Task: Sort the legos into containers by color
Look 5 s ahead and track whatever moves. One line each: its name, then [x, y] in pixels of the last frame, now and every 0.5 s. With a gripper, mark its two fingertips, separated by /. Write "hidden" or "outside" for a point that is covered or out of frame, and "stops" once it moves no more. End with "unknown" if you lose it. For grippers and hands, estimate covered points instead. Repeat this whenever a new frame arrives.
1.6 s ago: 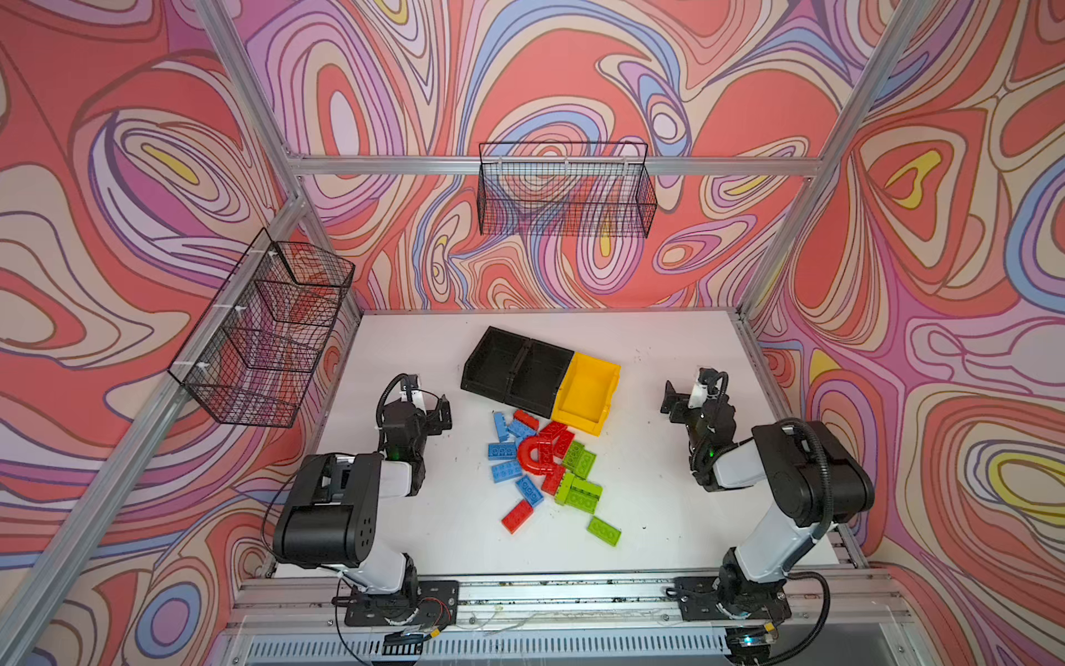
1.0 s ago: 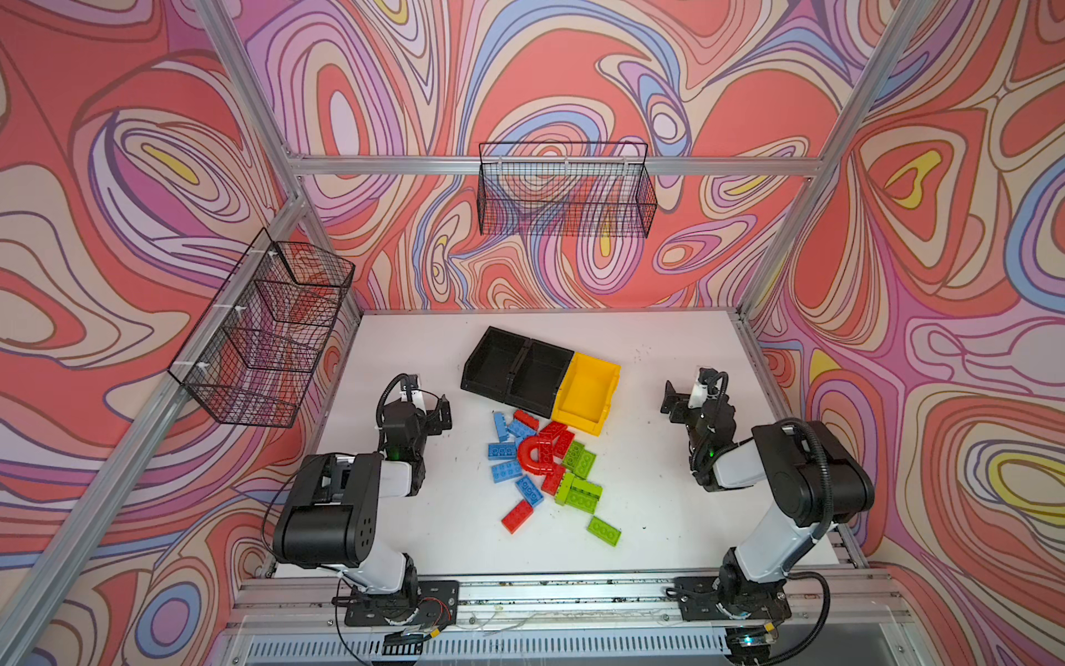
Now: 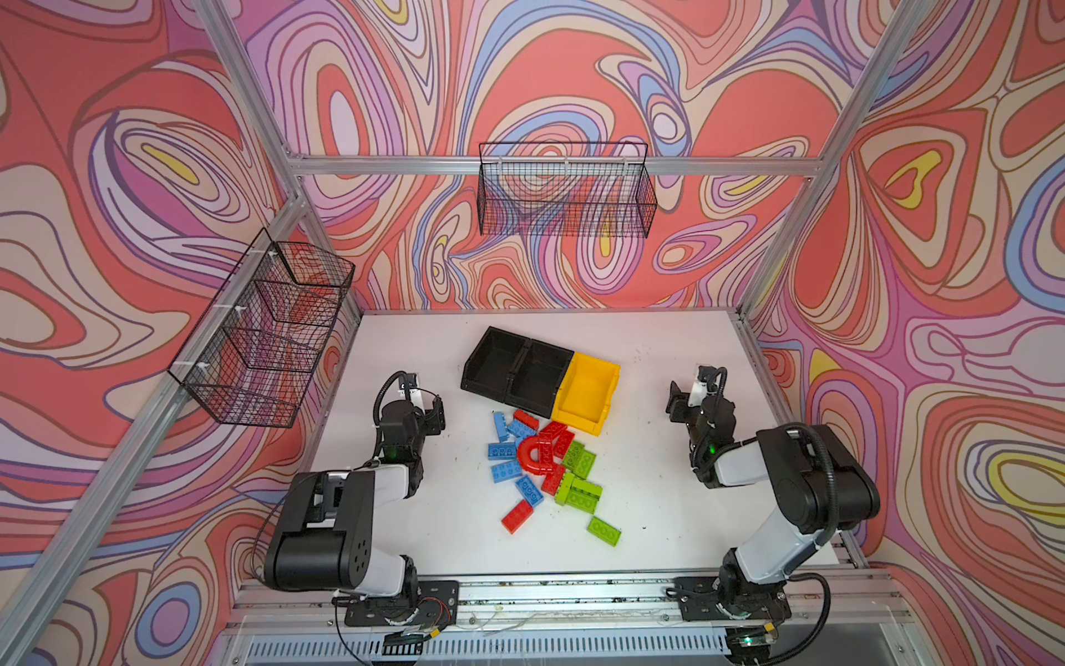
left gripper: [413, 398]/[439, 398] [434, 366]/[453, 371] [456, 335]/[466, 345] [478, 348]/[483, 363] [478, 356]/[481, 365] [483, 364]/[485, 371] [487, 371]/[487, 377] [484, 376]/[484, 383] [481, 382]/[481, 388] stops
right gripper: [672, 385]/[696, 388] [646, 392]/[662, 385] [621, 400]/[629, 381] [599, 390]/[607, 373] [594, 385]/[599, 375] [598, 376]/[602, 367] [600, 378]/[603, 369] [593, 421]/[597, 408] [587, 464]/[592, 447] [583, 497]/[588, 477] [584, 491]/[590, 473]

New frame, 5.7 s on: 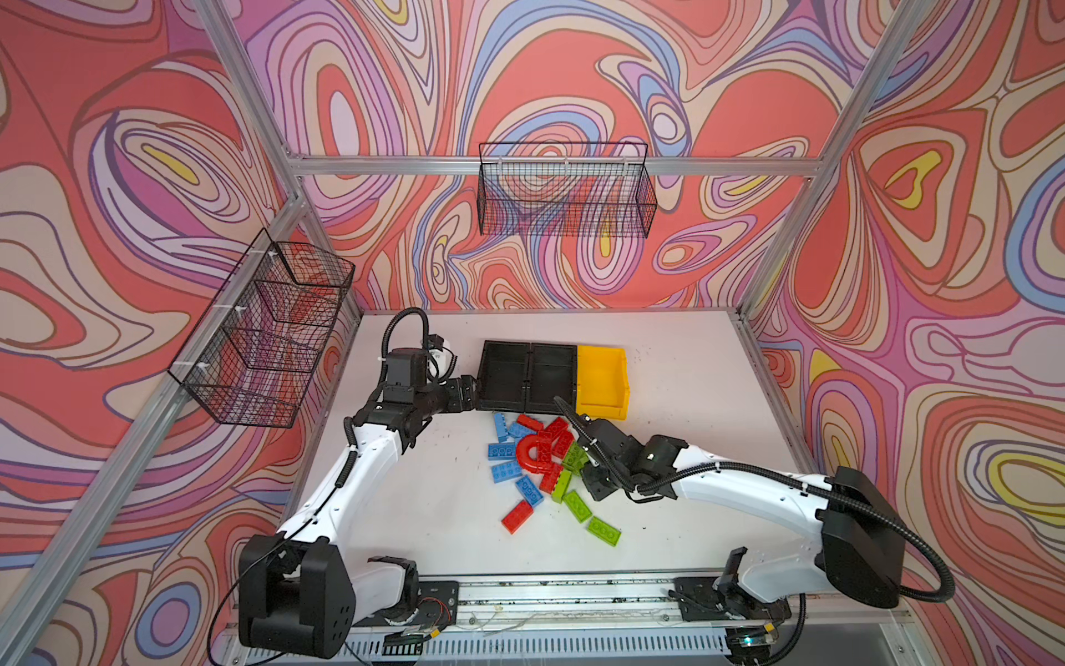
green lego brick: [589, 475] [596, 413] hidden hidden [589, 385] stops
green lego brick: [577, 506] [577, 506] [577, 506] [577, 506] [577, 506] [577, 506] hidden hidden hidden hidden [599, 383]
right gripper: [586, 483]/[592, 468] [592, 409]/[597, 395] [586, 391]/[592, 376] [592, 383]/[596, 366] [591, 422]/[594, 404] [571, 503]/[579, 487] [570, 504]/[581, 491] [580, 478]/[589, 465] [589, 452]/[596, 438] [588, 412]/[596, 400] [591, 386]/[601, 376]

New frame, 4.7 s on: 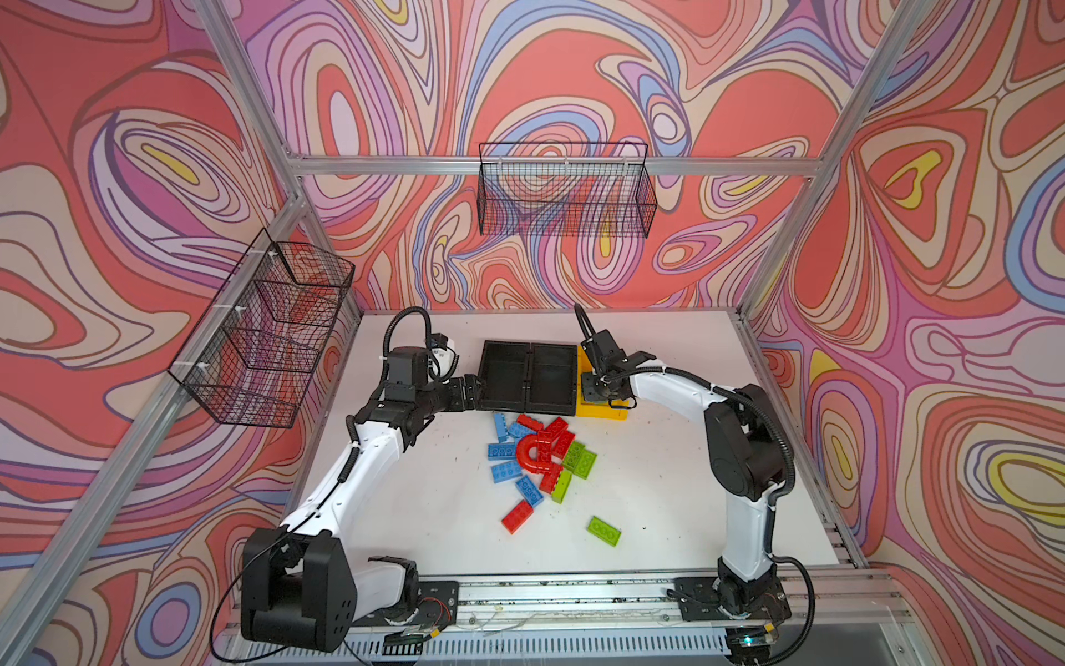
green lego brick: [561, 486] [561, 486] [561, 486] [561, 486] hidden hidden hidden [589, 448] [607, 380] [601, 378] hidden
right gripper: [586, 393]/[594, 381] [593, 388]/[601, 375] [595, 400]/[600, 383] [567, 463]/[579, 459] [555, 486]/[570, 490] [557, 486]/[571, 490] [567, 481]/[581, 485] [584, 447]/[597, 450] [602, 378]/[614, 378] [595, 377]/[611, 377] [588, 397]/[605, 400]

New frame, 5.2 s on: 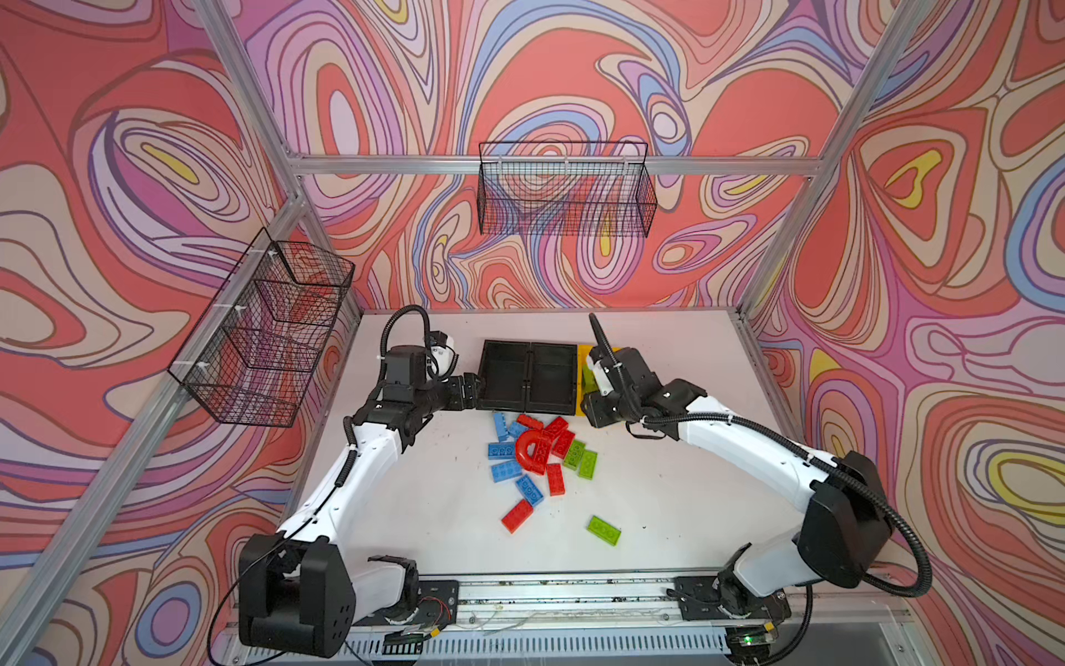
green lego brick: [587, 465] hidden hidden hidden hidden hidden [592, 383] stops
right gripper: [586, 411]/[602, 416] [579, 466]/[597, 470] [578, 466]/[595, 470] [579, 466]/[594, 470] [585, 451]/[599, 454] [595, 392]/[609, 394] [586, 387]/[601, 389] [585, 417]/[602, 420] [579, 439]/[598, 442] [567, 449]/[587, 454] [560, 455]/[578, 459]

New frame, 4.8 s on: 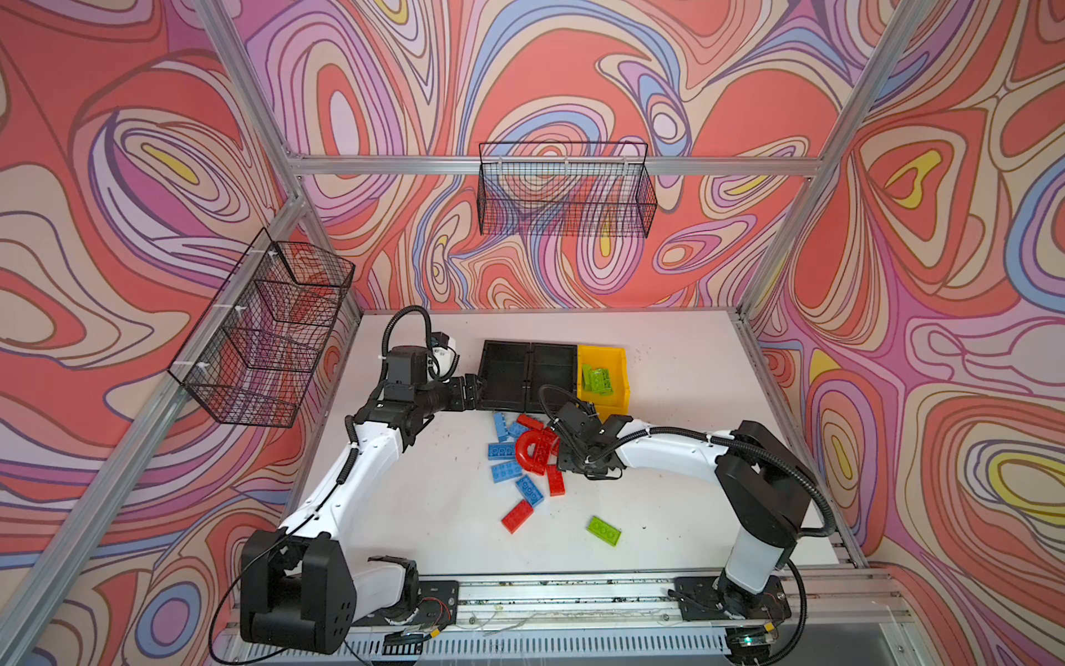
green lego brick: [604, 531] [604, 531] [604, 531] [604, 531] [604, 531] [604, 531] [604, 531] [604, 531] [601, 525] [598, 518] [599, 441]
right gripper: [561, 455]/[581, 460] [559, 455]/[575, 458] [568, 456]/[581, 459] [597, 404]/[610, 406] [589, 371]/[604, 373] [596, 370]/[614, 371] [597, 405]/[614, 406] [581, 508]/[599, 501] [583, 509]/[600, 503] [585, 510]/[600, 505] [591, 440]/[606, 436]

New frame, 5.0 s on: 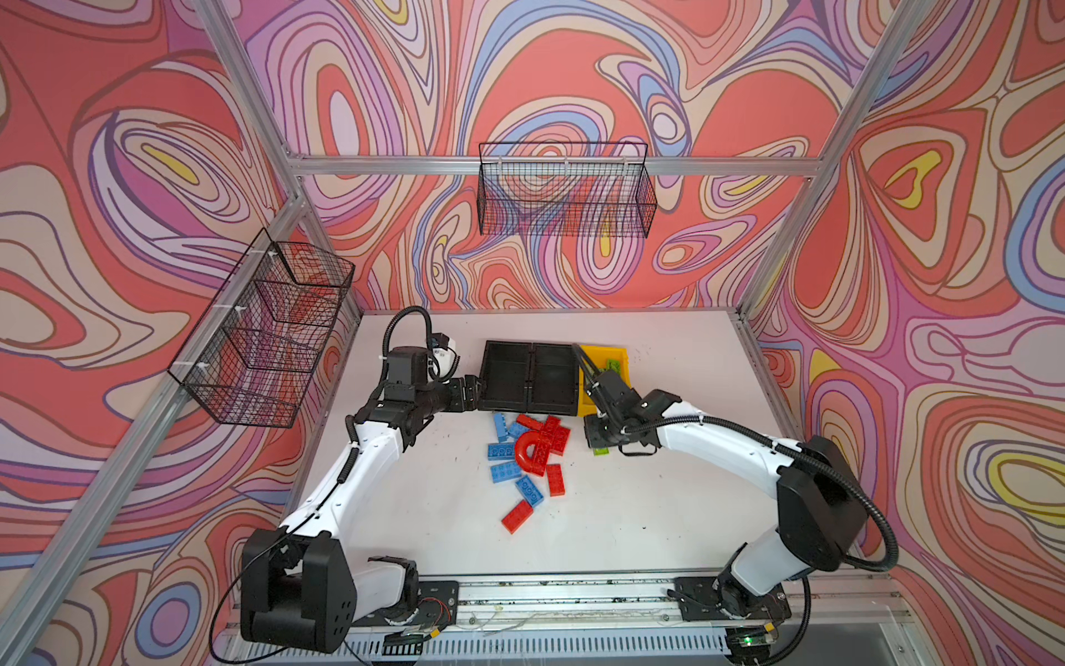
green lego brick: [599, 441] [599, 381] stops
left gripper: [481, 386]/[481, 393] [481, 386]/[481, 394] [481, 386]/[481, 396] [496, 420]/[494, 436] [510, 454]/[507, 475] [525, 462]/[515, 483] [522, 470]/[505, 489] [517, 475]/[500, 492] [517, 471]/[501, 488] [521, 466]/[504, 481] [522, 468]/[508, 481]
right gripper: [591, 440]/[606, 436] [591, 378]/[606, 378] [591, 371]/[607, 373] [597, 380]/[609, 376] [603, 389]/[610, 379] [622, 390]/[623, 375] stops

